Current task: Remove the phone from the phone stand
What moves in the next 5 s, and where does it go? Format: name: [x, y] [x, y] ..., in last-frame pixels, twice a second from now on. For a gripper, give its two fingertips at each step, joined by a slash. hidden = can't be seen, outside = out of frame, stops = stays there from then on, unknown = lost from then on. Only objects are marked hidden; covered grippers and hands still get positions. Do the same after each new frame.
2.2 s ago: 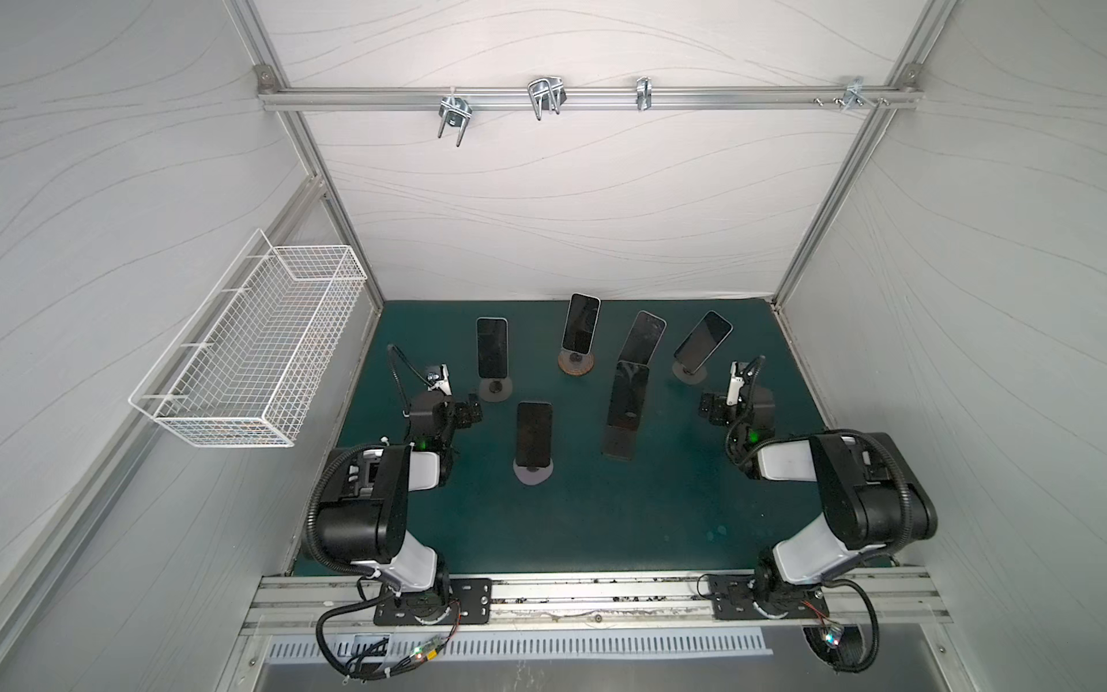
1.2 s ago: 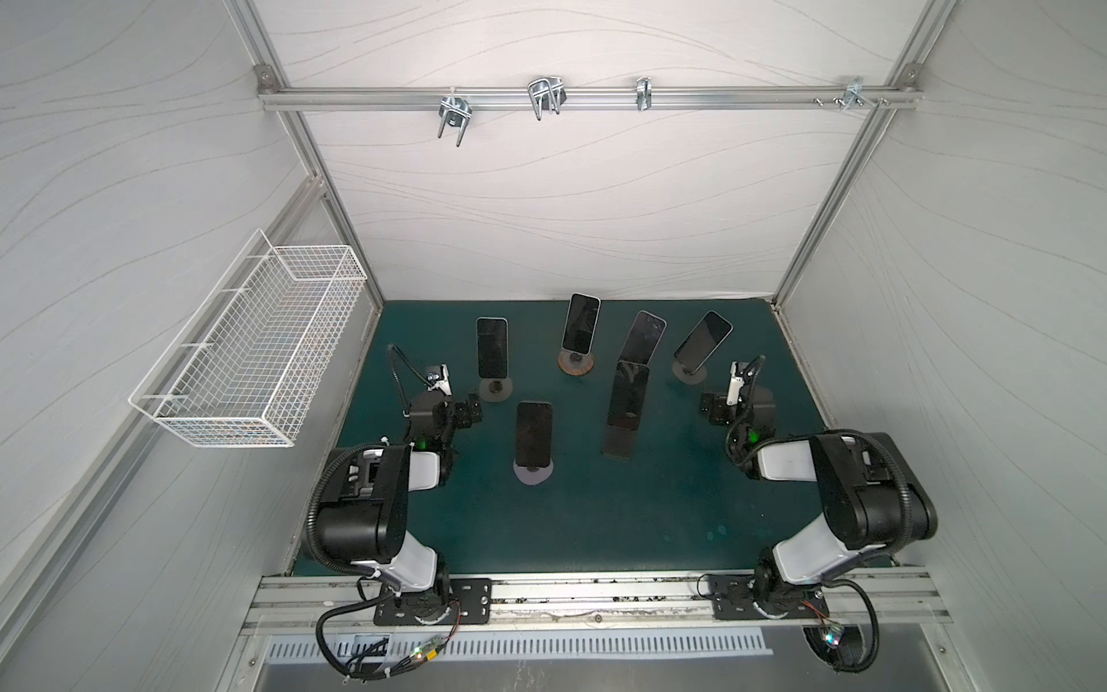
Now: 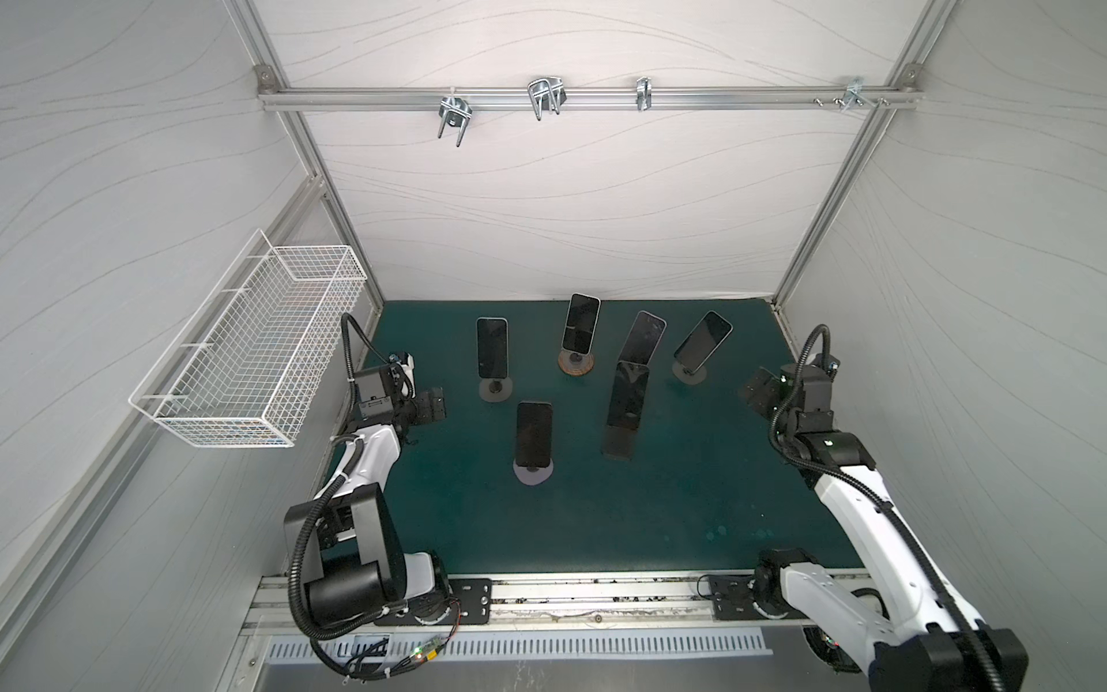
right gripper: [742, 396]/[754, 375] [683, 386]/[693, 366] [634, 381]/[652, 369] [612, 387]/[642, 383] [603, 394]/[642, 393] [597, 402]/[642, 402] [599, 406]/[643, 408] [602, 410]/[643, 413] [604, 409]/[642, 412] [604, 404]/[641, 408] [606, 421]/[642, 422]

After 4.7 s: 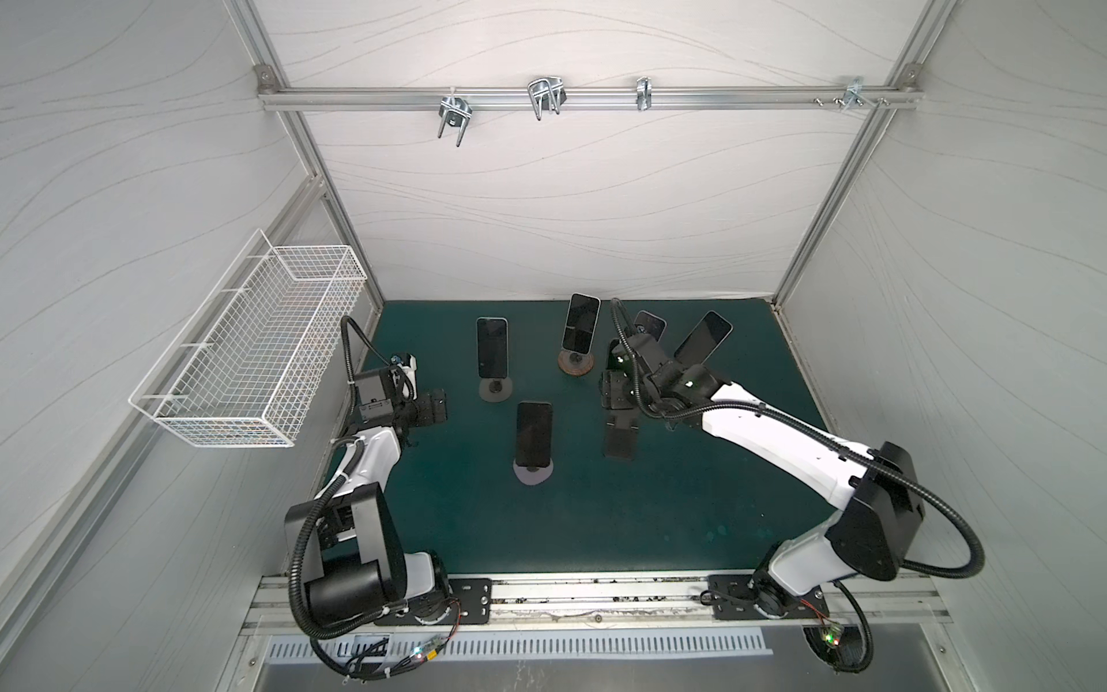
black smartphone: [623, 382] [624, 404] [647, 433] [672, 460] [683, 491] [686, 510] [690, 526] stops
right gripper: [604, 401]/[640, 405] [608, 434]/[644, 433] [635, 466]/[670, 462] [659, 491]/[693, 487] [668, 515]/[704, 513] [669, 526]/[708, 525] [671, 537]/[711, 536] stops

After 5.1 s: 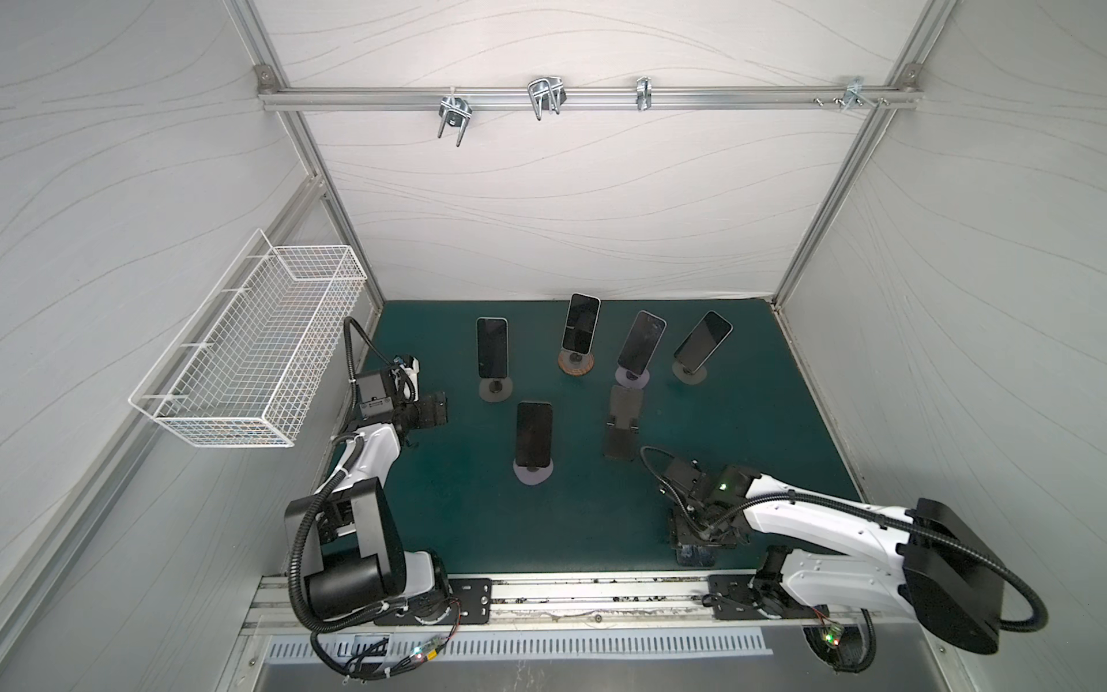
right gripper: [671, 540]/[713, 538] [671, 540]/[713, 538] [671, 540]/[713, 538] [669, 539]/[715, 537] [668, 538]/[718, 536] [667, 537]/[717, 535] [663, 520]/[711, 518] [672, 477]/[705, 469] [677, 432]/[699, 420] [668, 403]/[687, 389] [623, 407]/[633, 386]

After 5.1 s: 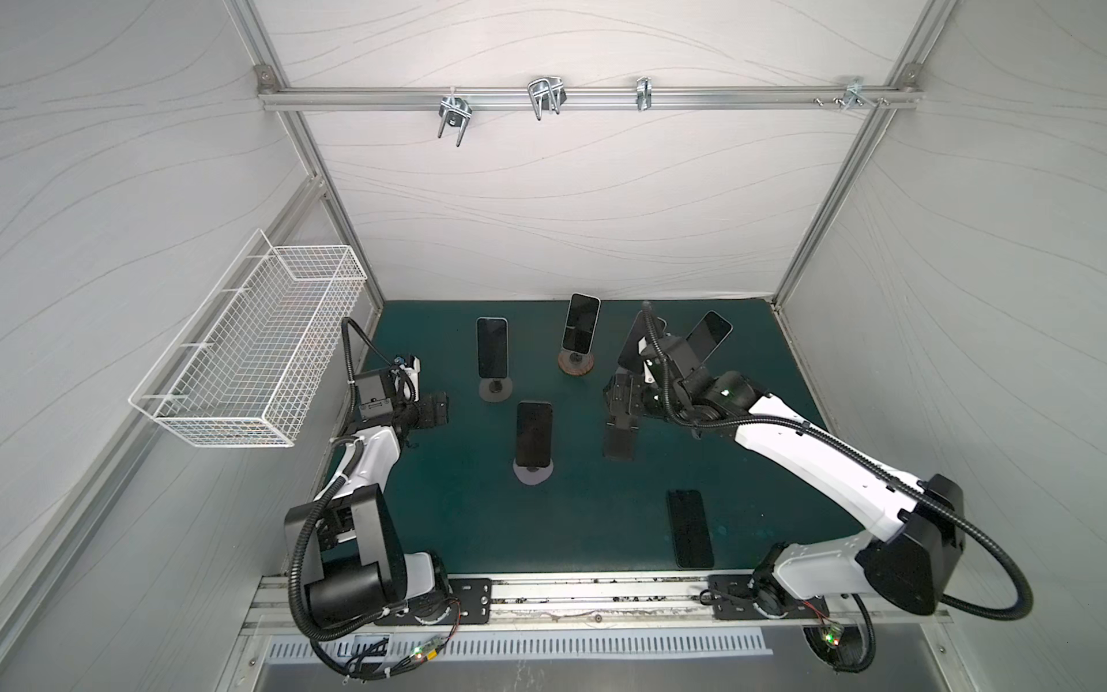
left gripper: [448, 417]/[448, 400] [445, 406]/[445, 386] [463, 410]/[465, 388] [494, 414]/[496, 392] [524, 419]/[530, 396] [530, 425]/[548, 408] [524, 432]/[557, 423] [522, 437]/[559, 433] [521, 441]/[558, 439] stops
right gripper: [607, 412]/[614, 388] [612, 422]/[616, 397] [663, 429]/[662, 406] [674, 431]/[672, 408] stops

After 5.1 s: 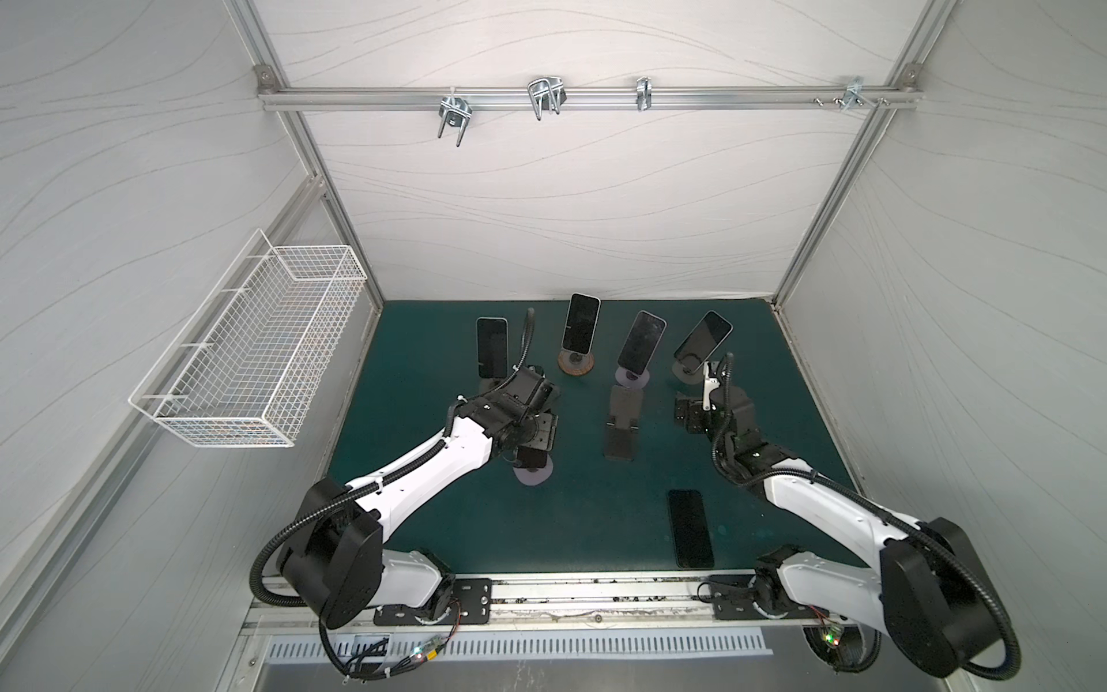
black smartphone: [536, 434] [536, 434] [535, 434] [533, 434] [533, 434] [533, 434] [533, 434] [531, 432] [529, 426] [550, 437] [579, 469]
left gripper: [517, 441]/[552, 445] [517, 439]/[552, 444] [517, 438]/[555, 440] [515, 436]/[555, 435] [514, 434]/[556, 432] [512, 438]/[554, 436] [513, 441]/[552, 440] [512, 438]/[550, 438] [510, 431]/[548, 431] [531, 432]/[571, 432] [559, 457]/[601, 457]

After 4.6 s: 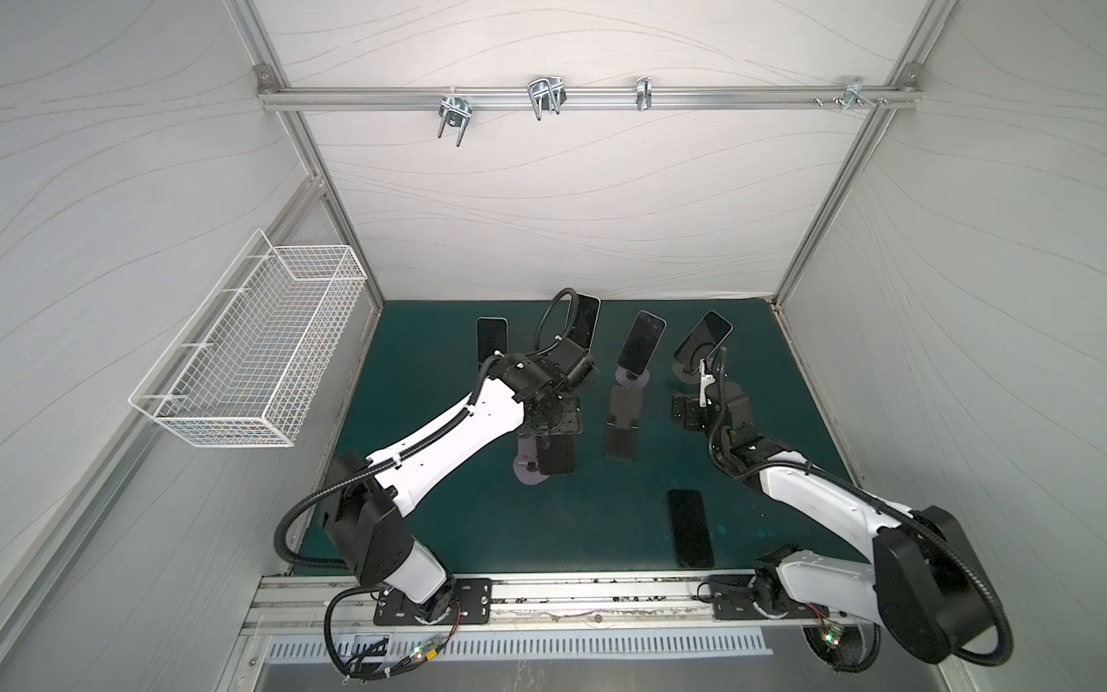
black smartphone: [553, 439] [583, 474] [610, 505] [621, 516] [631, 527] stops
left gripper: [534, 432]/[574, 432] [563, 461]/[605, 461] [589, 487]/[633, 487] [599, 496]/[643, 496] [608, 505]/[653, 505] [612, 508]/[656, 508] [612, 509]/[656, 509] [612, 509]/[657, 509] [611, 510]/[662, 510] [612, 510]/[666, 510] [616, 497]/[666, 497]

